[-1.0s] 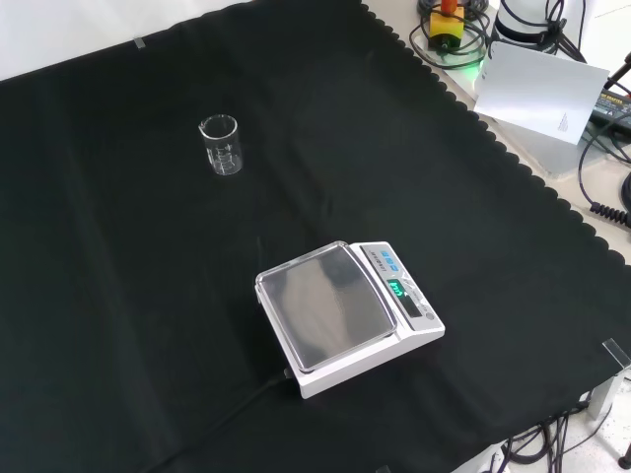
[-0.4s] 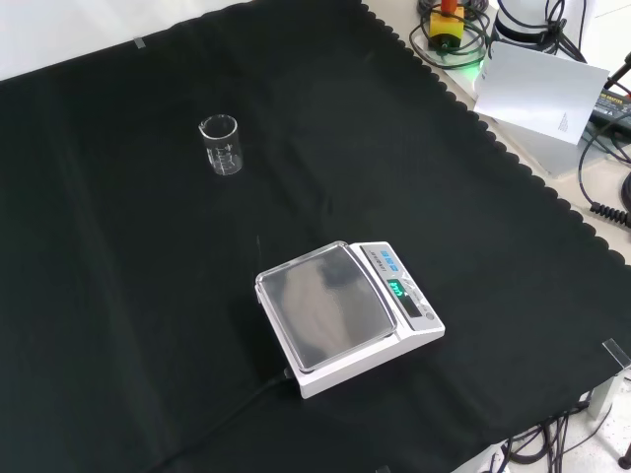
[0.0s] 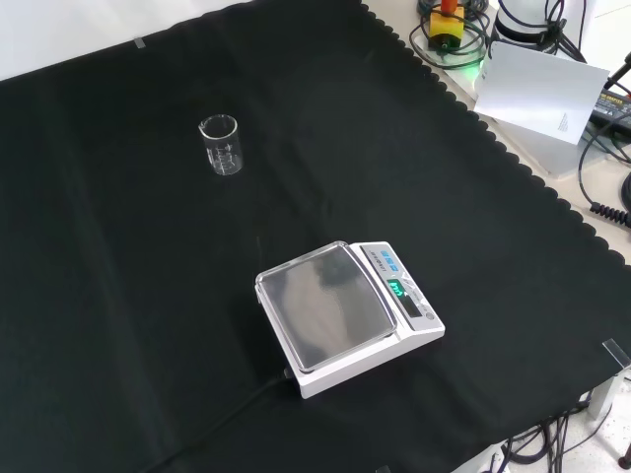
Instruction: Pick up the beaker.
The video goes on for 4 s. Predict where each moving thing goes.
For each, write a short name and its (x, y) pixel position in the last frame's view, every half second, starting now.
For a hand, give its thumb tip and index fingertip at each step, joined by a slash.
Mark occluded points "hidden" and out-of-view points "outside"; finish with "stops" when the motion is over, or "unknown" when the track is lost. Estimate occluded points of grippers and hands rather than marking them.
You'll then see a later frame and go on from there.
white five-fingered robot hand: outside outside (275, 63)/(183, 35) (258, 97)/(174, 74) (246, 124)/(168, 100) (246, 143)/(171, 122) (245, 158)/(173, 139) (242, 160)/(178, 142) (242, 152)/(194, 139)

